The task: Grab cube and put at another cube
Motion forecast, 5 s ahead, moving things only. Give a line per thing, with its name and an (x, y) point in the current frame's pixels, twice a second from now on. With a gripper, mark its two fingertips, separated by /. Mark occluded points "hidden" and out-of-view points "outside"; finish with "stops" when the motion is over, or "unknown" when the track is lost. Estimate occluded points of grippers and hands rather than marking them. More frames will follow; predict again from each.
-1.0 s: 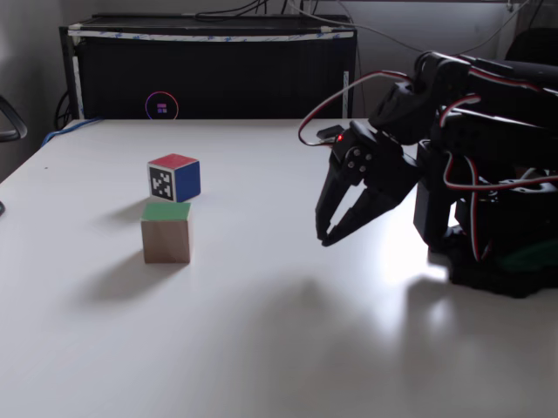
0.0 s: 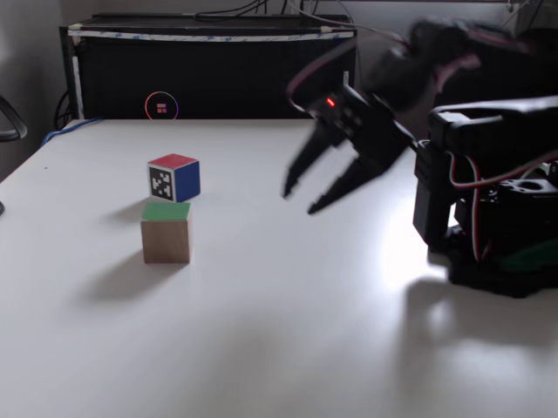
wooden cube with green top: (167, 233) (167, 233) (167, 233) (167, 233) (167, 233) (167, 232) (165, 219) (155, 163) (160, 146) (172, 146) (180, 114)
gripper: (309, 218)/(292, 207) (232, 205)/(183, 191) (208, 194)/(140, 177) (192, 215)/(124, 205) (194, 241)/(131, 237) (195, 255)/(138, 254) (188, 248)/(148, 246) (175, 183)/(138, 175) (176, 167)/(143, 157) (188, 166)/(157, 157) (194, 137)/(167, 123)

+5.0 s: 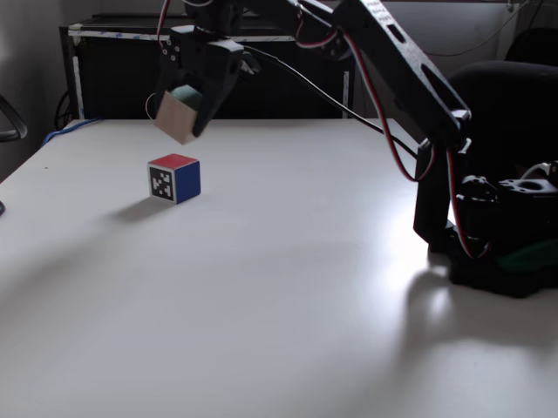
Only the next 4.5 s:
wooden cube with green top: (180, 114) (173, 127) (170, 139) (172, 141) (174, 140) (173, 143) stops
gripper: (194, 137)/(167, 123) (185, 140)/(158, 126) (181, 159)/(153, 146) (184, 162)/(158, 149) (186, 159)/(160, 145) (186, 158)/(152, 140) (190, 141)/(144, 116) (243, 138)/(175, 108) (294, 233)/(252, 213) (311, 243)/(308, 241)

